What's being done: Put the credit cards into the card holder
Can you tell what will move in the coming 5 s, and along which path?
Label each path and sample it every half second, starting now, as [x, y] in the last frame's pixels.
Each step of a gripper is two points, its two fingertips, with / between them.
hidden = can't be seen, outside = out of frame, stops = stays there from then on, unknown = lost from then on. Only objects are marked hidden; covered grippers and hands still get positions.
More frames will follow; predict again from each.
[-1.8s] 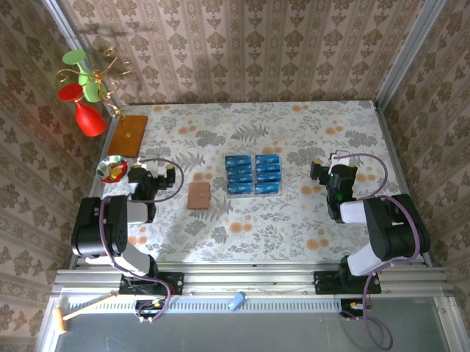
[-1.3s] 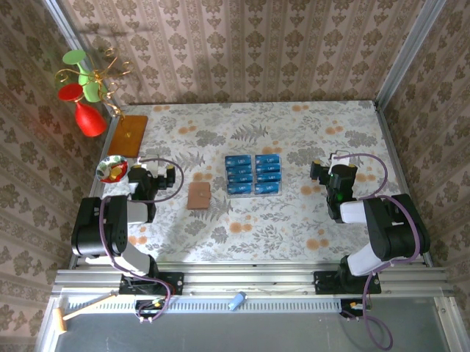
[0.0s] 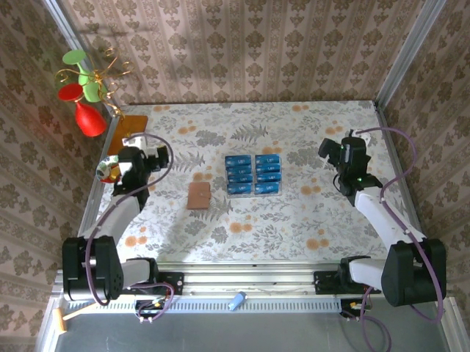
clear rack of blue credit cards: [253, 175] [253, 175] [253, 175] [254, 175] [261, 175] [277, 175] [277, 174] [278, 173] [283, 170] [291, 168] [299, 168]
robot's left gripper: [133, 151]/[160, 147] [171, 161]/[196, 159] [202, 174]/[224, 174] [217, 161]/[239, 162] [237, 156]/[258, 157] [254, 143]/[275, 146] [204, 142]/[227, 141] [165, 153]/[189, 146] [163, 158]/[185, 150] [162, 160]/[184, 152] [163, 168]/[186, 159]
robot's right gripper: [330, 142]/[355, 153] [306, 164]/[330, 173] [286, 187]/[311, 191] [287, 189]/[312, 193] [288, 191]/[313, 195] [287, 193]/[311, 197] [248, 201]/[271, 198] [225, 200]/[246, 195] [231, 189]/[252, 184] [246, 170]/[268, 168] [247, 166]/[270, 164]

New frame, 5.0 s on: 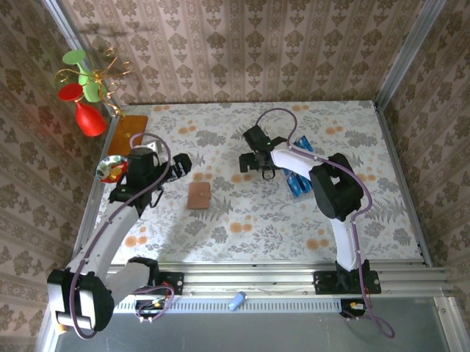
brown leather card holder: [199, 196] [204, 196] [208, 197] [217, 199] [224, 202] [224, 202] [226, 199] [228, 196] [232, 186] [235, 174] [232, 170]
robot's left gripper: [163, 168]/[186, 159] [174, 189]/[195, 181] [189, 193]/[209, 186] [209, 196]/[230, 192] [205, 191]/[227, 187] [197, 194]/[219, 189] [197, 195]/[219, 190] [195, 194]/[216, 188] [197, 178]/[215, 170] [210, 170]/[224, 157] [222, 165]/[232, 150]
robot's right gripper: [246, 166]/[270, 164] [244, 161]/[270, 160] [253, 184]/[277, 187] [244, 191]/[266, 195] [237, 202]/[253, 205] [230, 211]/[241, 215] [228, 210]/[233, 213] [228, 208]/[228, 208] [235, 190]/[235, 190] [239, 181]/[239, 181] [235, 176]/[235, 177]

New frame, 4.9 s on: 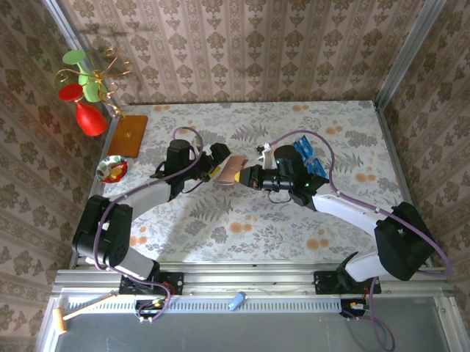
brown leather card holder: [232, 170] [231, 172] [234, 169] [234, 169] [233, 169] [229, 171] [224, 172] [222, 172] stops
robot's left gripper: [220, 166]/[231, 152] [231, 160]/[237, 147] [230, 154]/[233, 146] [230, 154]/[233, 146] [230, 157]/[233, 152] [229, 158]/[230, 157] [221, 158]/[223, 157] stops
robot's right gripper: [236, 177]/[236, 177] [236, 178]/[236, 178] [240, 180]/[240, 181] [240, 181]/[240, 181] [240, 181]/[240, 181] [241, 179]/[252, 183] [235, 171]/[252, 174] [223, 173]/[241, 174] [237, 178]/[254, 180] [250, 182]/[263, 186] [236, 176]/[244, 179]

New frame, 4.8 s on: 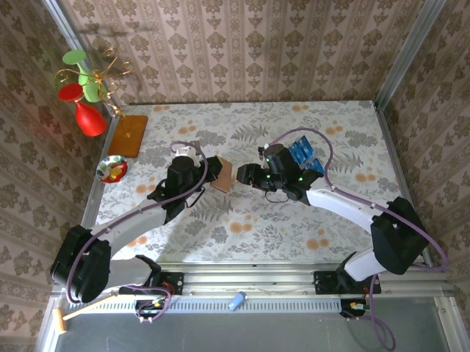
brown leather card holder: [221, 174] [223, 177] [225, 181] [225, 187] [224, 196] [231, 199] [233, 200] [236, 200] stops
robot's left gripper: [218, 159]/[220, 159] [218, 159]/[220, 159] [212, 168]/[223, 163] [211, 182]/[222, 175] [199, 187]/[211, 180] [192, 191]/[209, 185] [205, 193]/[223, 189] [211, 193]/[227, 189] [221, 190]/[226, 189] [223, 189]/[227, 188] [220, 187]/[231, 186]
robot's right gripper: [238, 175]/[248, 178] [238, 179]/[239, 179] [237, 171]/[237, 171] [227, 174]/[227, 174] [233, 183]/[233, 183] [248, 190]/[248, 190] [261, 192]/[261, 192] [267, 196]/[267, 197] [266, 196]/[272, 198] [249, 199]/[252, 199] [249, 206]/[251, 206]

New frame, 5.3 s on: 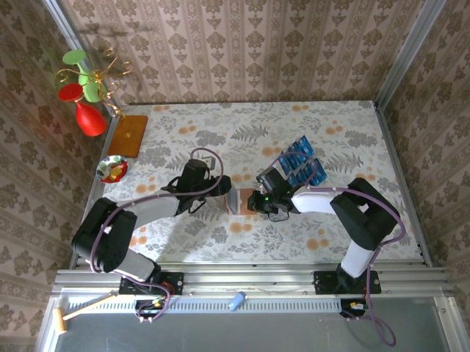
robot's left gripper: [217, 183]/[229, 181] [219, 181]/[226, 180] [227, 179]/[227, 179] [234, 179]/[234, 179] [229, 178]/[229, 177] [228, 178]/[228, 178] [217, 187]/[225, 186] [210, 191]/[222, 192] [207, 192]/[221, 194] [209, 186]/[225, 189] [212, 180]/[229, 184]
robot's right gripper: [249, 206]/[251, 206] [249, 205]/[251, 206] [248, 204]/[250, 204] [248, 204]/[250, 204] [260, 190]/[268, 192] [247, 193]/[254, 194] [250, 200]/[255, 201] [249, 199]/[254, 201] [248, 199]/[254, 201] [243, 187]/[258, 189] [249, 186]/[264, 187]

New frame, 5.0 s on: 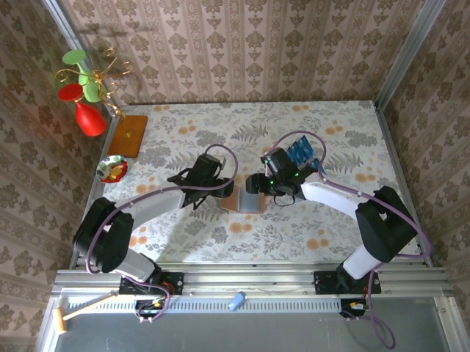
robot's left gripper: [212, 180]/[229, 184] [215, 185]/[228, 189] [226, 185]/[238, 188] [222, 196]/[234, 200] [222, 197]/[233, 200] [221, 196]/[234, 199] [222, 194]/[233, 198] [222, 196]/[233, 199] [223, 195]/[235, 199] [227, 195]/[240, 199] [228, 197]/[241, 203]
robot's right gripper: [249, 186]/[264, 187] [252, 192]/[262, 193] [254, 190]/[262, 191] [263, 197]/[271, 199] [258, 186]/[265, 187] [251, 189]/[255, 190] [253, 193]/[255, 194] [252, 195]/[254, 195] stops

